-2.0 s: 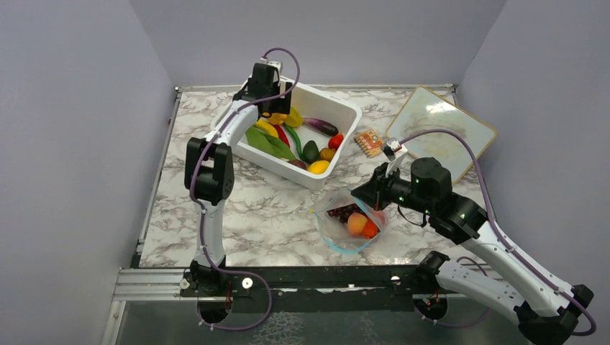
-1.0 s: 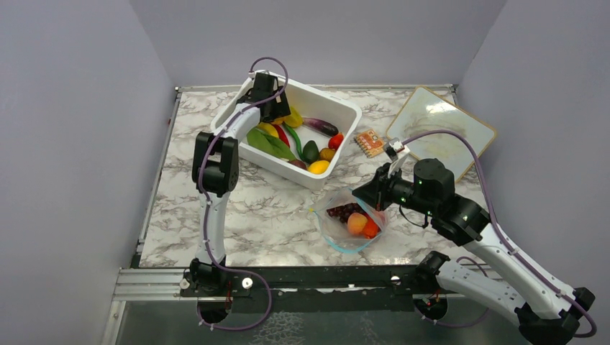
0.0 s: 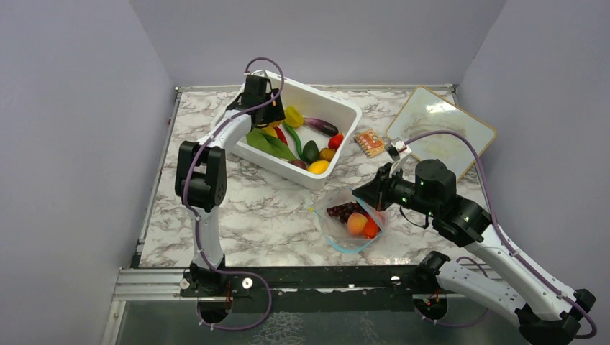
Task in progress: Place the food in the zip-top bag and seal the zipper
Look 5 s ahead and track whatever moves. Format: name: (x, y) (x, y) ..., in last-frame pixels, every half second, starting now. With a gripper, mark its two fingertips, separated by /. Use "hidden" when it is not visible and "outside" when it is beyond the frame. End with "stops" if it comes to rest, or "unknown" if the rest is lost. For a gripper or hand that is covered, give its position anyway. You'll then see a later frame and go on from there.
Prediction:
yellow-orange bell pepper: (274, 115) (279, 118) (297, 136) (314, 166) (333, 198) (340, 206) (340, 203) (340, 215) (336, 216) stops
robot's left gripper: (264, 119)/(282, 115) (270, 124)/(289, 121) (290, 144)/(307, 149) (302, 174)/(314, 182) (322, 199)/(330, 211) (330, 206)/(338, 218) (328, 201)/(339, 214) (326, 194)/(339, 208) (314, 184)/(329, 196) (326, 190)/(330, 194) (331, 189)/(331, 189)

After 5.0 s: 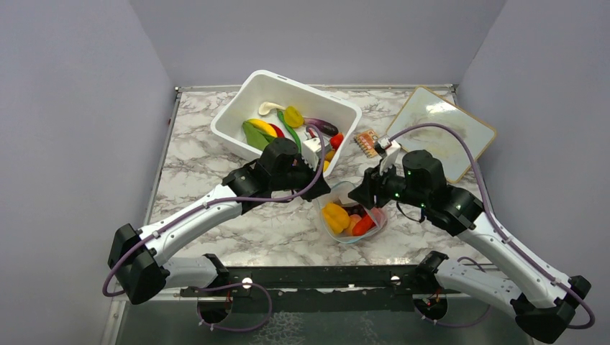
robot's left gripper: (331, 189)/(331, 190) (330, 188)/(332, 190) (305, 153)/(325, 163) (294, 130)/(311, 133) (284, 128)/(304, 129) (281, 109)/(302, 108) (286, 117)/(303, 116) (287, 115)/(296, 115) (286, 112)/(294, 112) (286, 109)/(294, 109) (290, 118)/(298, 119)

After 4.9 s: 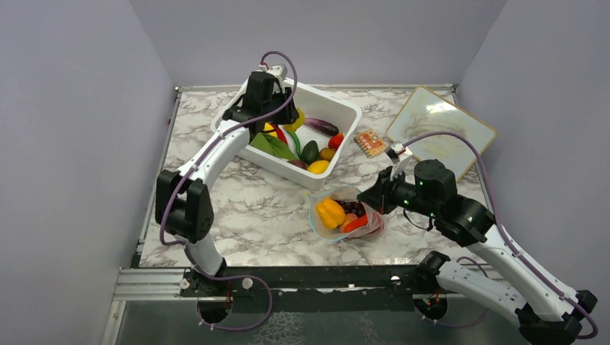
yellow-green star fruit: (294, 119) (296, 146) (305, 172) (320, 190) (335, 208) (336, 216) (336, 223) stops
robot's left gripper: (289, 114)/(297, 114) (293, 139)/(300, 140) (302, 164)/(306, 167) (323, 194)/(325, 199) (335, 200)/(338, 205) (337, 199)/(344, 206) (334, 191)/(342, 200) (313, 162)/(329, 171) (305, 134)/(323, 143) (301, 118)/(315, 124) (306, 117)/(317, 124)

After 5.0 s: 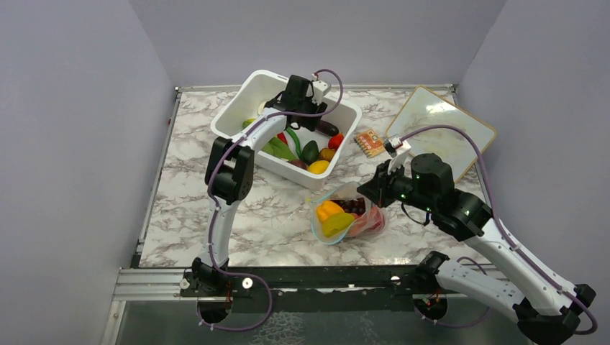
robot's left gripper: (306, 117)/(317, 124) (302, 118)/(314, 125) (305, 115)/(317, 124) (307, 116)/(319, 125) (310, 119)/(318, 126) (308, 130)/(312, 133) (309, 130)/(310, 131) (306, 125)/(313, 132) (307, 123)/(317, 133) (311, 125)/(316, 130) (313, 133)/(313, 133)

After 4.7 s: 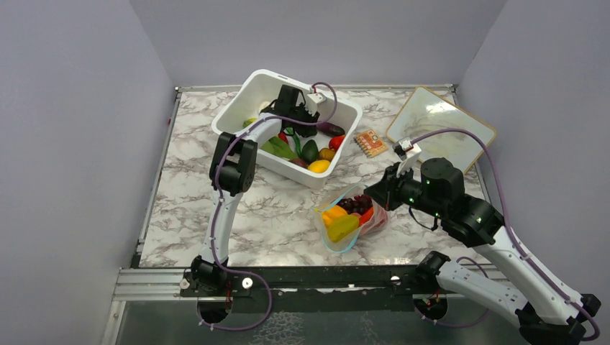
clear zip-top bag with blue zipper: (351, 217) (351, 217) (351, 216) (350, 215) (350, 213) (350, 214) (351, 215) (350, 211) stops
robot's left gripper: (313, 131)/(316, 133) (313, 131)/(313, 131) (310, 114)/(319, 125) (312, 114)/(322, 127) (319, 121)/(321, 125) (311, 131)/(314, 136) (283, 105)/(298, 112) (311, 110)/(320, 121) (318, 118)/(320, 134) (320, 122)/(320, 133) (315, 129)/(315, 137)
robot's right gripper: (365, 190)/(366, 189) (366, 190)/(366, 190) (364, 189)/(365, 189) (359, 184)/(360, 184) (361, 183)/(362, 183) (363, 184)/(364, 183) (363, 185)/(364, 184) (358, 177)/(359, 176) (353, 169)/(354, 168) (351, 168)/(352, 168) (355, 176)/(356, 175)

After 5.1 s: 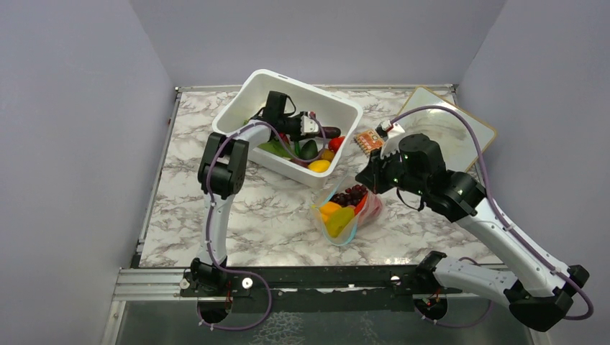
purple eggplant: (320, 132) (315, 120) (307, 109) (297, 123) (301, 172) (317, 202) (326, 210) (337, 211) (344, 208) (345, 206) (352, 209)
robot's left gripper: (315, 127)/(315, 135) (310, 114)/(312, 123) (295, 108)/(301, 115) (284, 119)/(291, 124) (286, 174)/(292, 179) (308, 208)/(312, 215) (319, 214)/(325, 219) (338, 214)/(344, 218) (337, 199)/(349, 207) (318, 194)/(323, 210) (315, 212)/(314, 229)
robot's right gripper: (356, 177)/(357, 176) (357, 180)/(358, 179) (356, 183)/(356, 183) (350, 181)/(351, 181) (350, 176)/(351, 176) (348, 175)/(349, 175) (348, 174)/(349, 174) (340, 179)/(341, 179) (343, 177)/(344, 177) (350, 172)/(351, 172) (353, 177)/(353, 176)

